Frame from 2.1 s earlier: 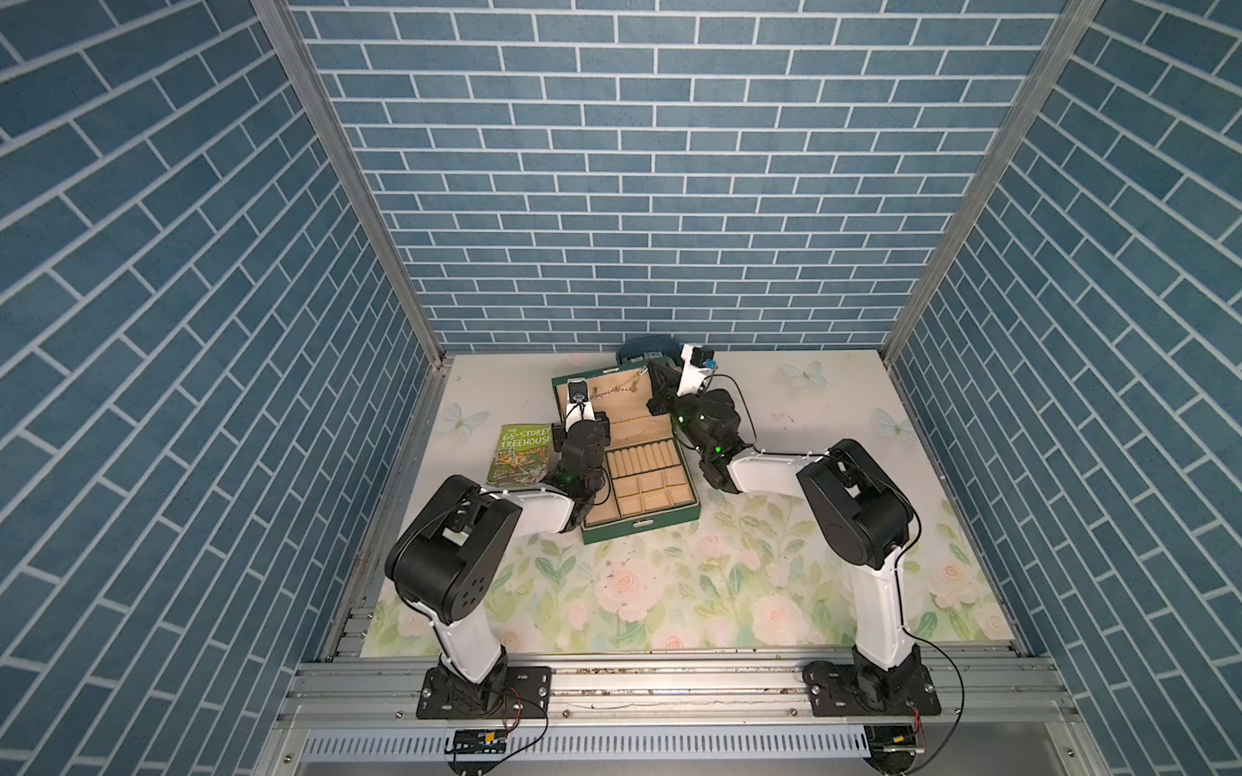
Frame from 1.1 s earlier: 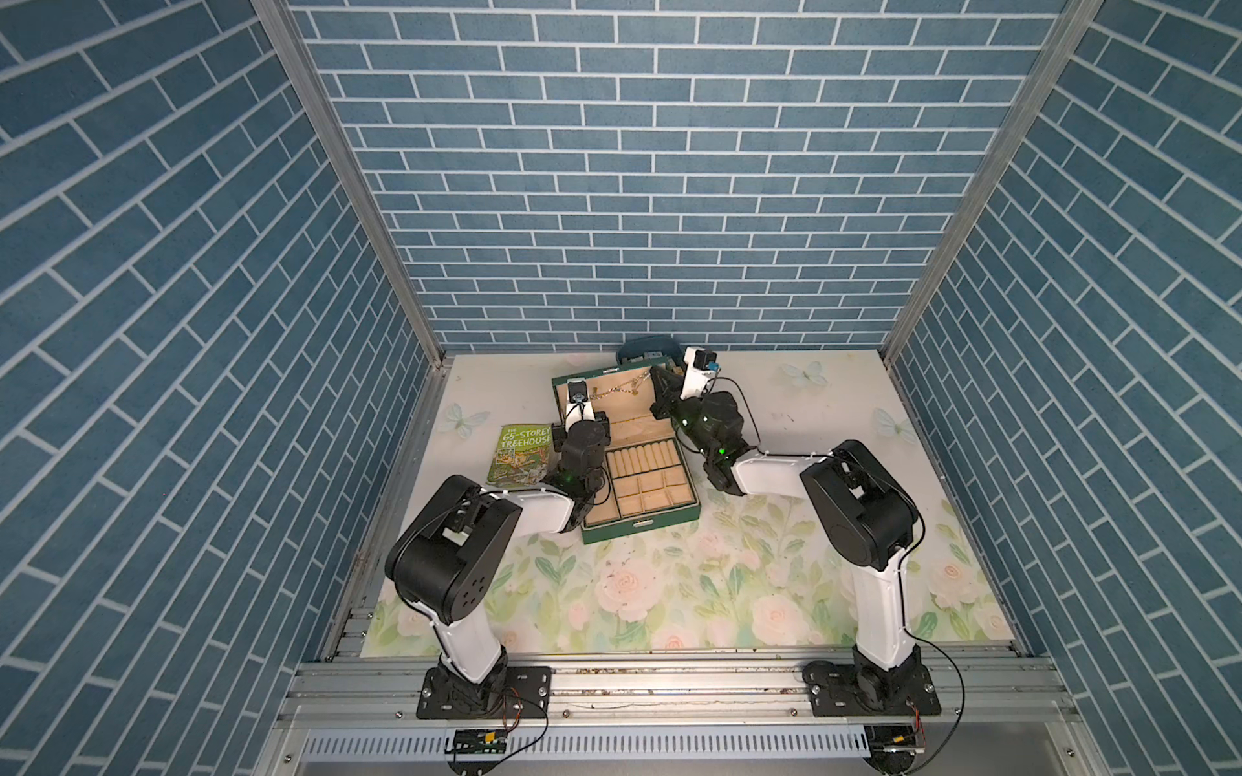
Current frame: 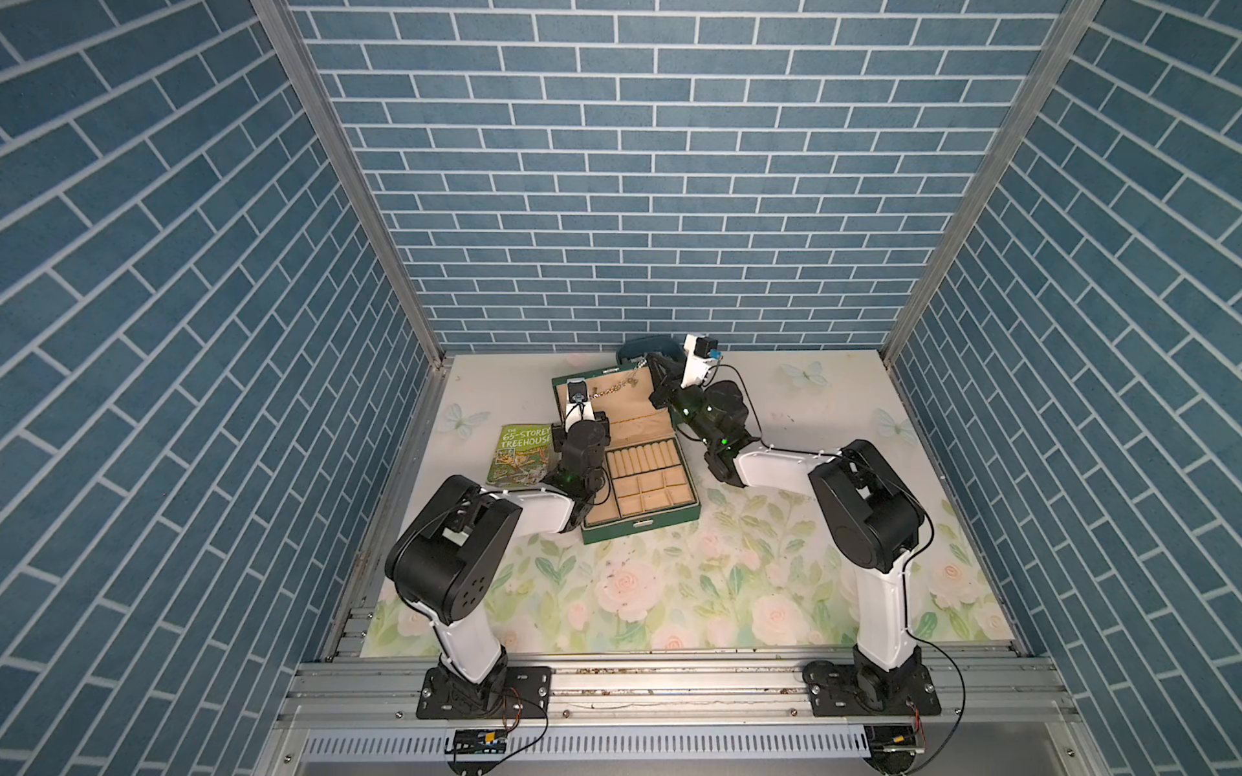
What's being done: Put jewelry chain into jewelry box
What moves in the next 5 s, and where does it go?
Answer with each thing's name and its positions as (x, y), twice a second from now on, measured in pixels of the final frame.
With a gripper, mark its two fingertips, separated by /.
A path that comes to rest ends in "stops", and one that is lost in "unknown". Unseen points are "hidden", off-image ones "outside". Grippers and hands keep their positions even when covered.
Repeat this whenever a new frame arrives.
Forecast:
robot's left gripper: (575, 400)/(577, 400) (575, 401)/(577, 401) (575, 403)/(577, 403) (575, 403)/(577, 403) (576, 402)/(577, 401) (576, 401)/(578, 401) (576, 403)/(578, 403) (572, 405)/(586, 404) (571, 400)/(588, 399) (535, 389)/(571, 380) (519, 392)/(546, 375)
robot's right gripper: (648, 356)/(649, 355) (645, 371)/(646, 371) (644, 386)/(646, 386) (645, 396)/(646, 396) (644, 402)/(645, 402) (640, 409)/(641, 409) (637, 411)/(644, 411) (641, 411)/(651, 411) (642, 407)/(653, 407) stops

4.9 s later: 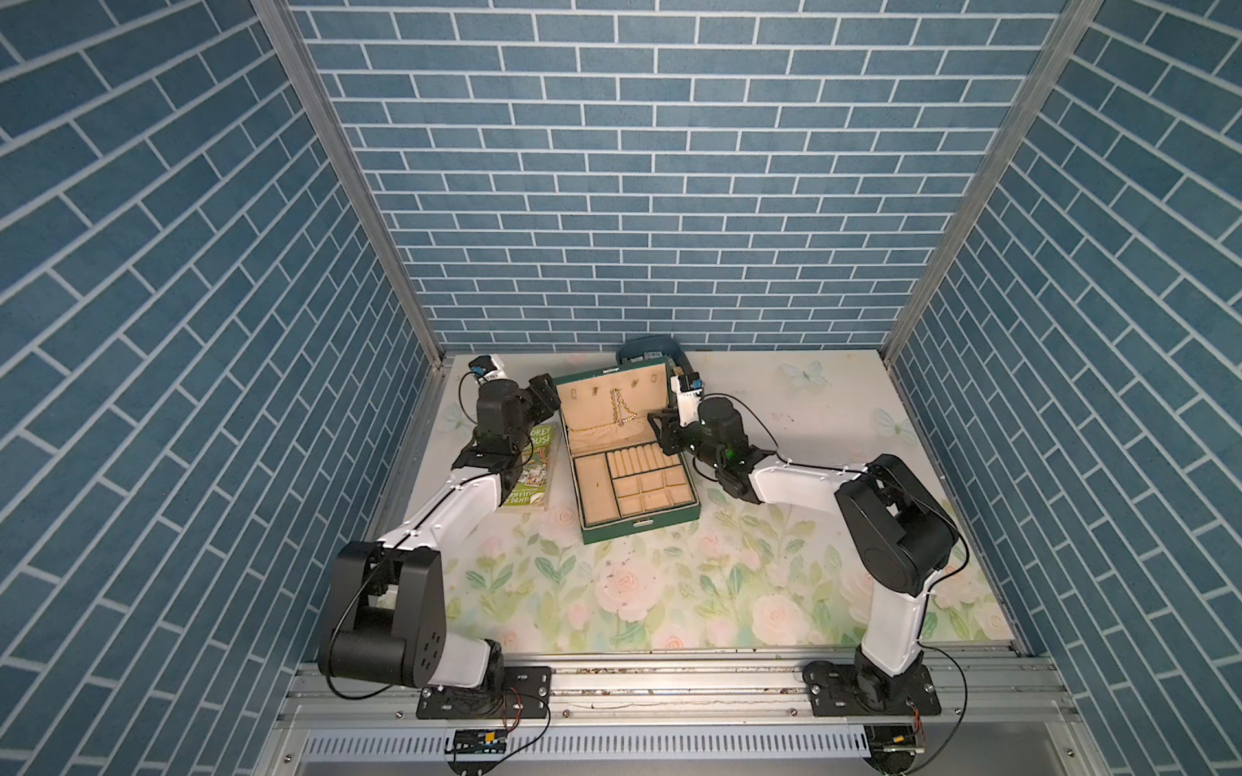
robot's left gripper: (519, 394)/(548, 377) (548, 363)/(570, 346) (563, 358)/(581, 342) (562, 335)/(581, 319) (590, 348)/(607, 334) (597, 347)/(611, 335) (602, 347)/(615, 337) (604, 346)/(617, 336) (604, 346)/(618, 336) (602, 344)/(617, 333) (570, 321)/(602, 303)
robot's right gripper: (648, 416)/(662, 413) (640, 398)/(649, 392) (624, 398)/(631, 392) (624, 395)/(630, 390) (626, 393)/(627, 392) (626, 389)/(627, 388) (624, 384)/(625, 383) (623, 383)/(625, 382) (622, 386)/(627, 382) (627, 401)/(634, 395) (652, 403)/(667, 392)

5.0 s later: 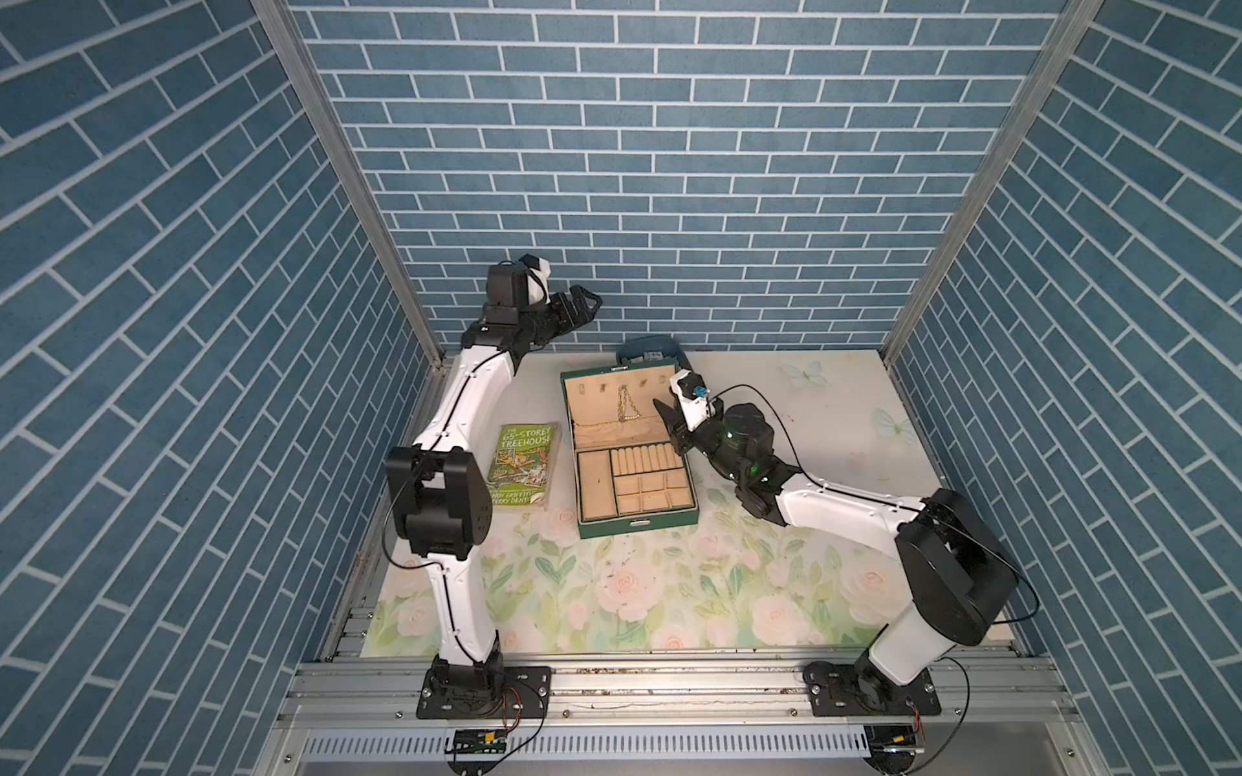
robot's left gripper: (567, 318)/(600, 300) (561, 339)/(595, 321) stops
robot's right gripper: (654, 401)/(669, 391) (646, 410)/(660, 402) (634, 407)/(648, 400) (628, 417)/(643, 408) (630, 410)/(640, 405) (632, 409)/(633, 409) (632, 409)/(633, 409) (630, 405)/(631, 405) (629, 408)/(630, 408) (630, 413)/(631, 413) (628, 420)/(633, 417)

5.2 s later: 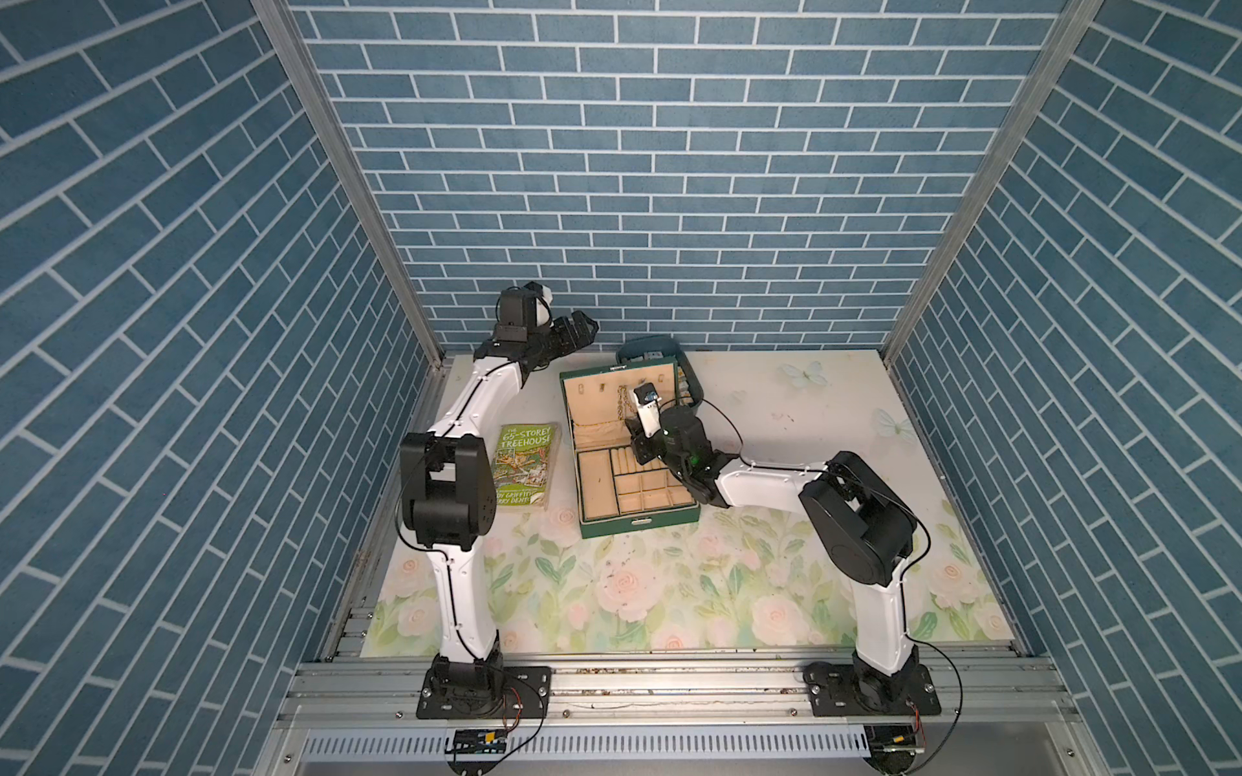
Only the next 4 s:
robot's left gripper: (563, 341)/(596, 325) (558, 340)/(592, 324) (493, 338)/(535, 315) (452, 460)/(501, 438) (483, 466)/(532, 463) (475, 459)/(525, 452) stops
robot's right gripper: (625, 422)/(637, 415) (636, 414)/(664, 400) (721, 394)/(773, 393) (793, 424)/(846, 425) (814, 467)/(866, 467) (831, 447)/(883, 453) stops

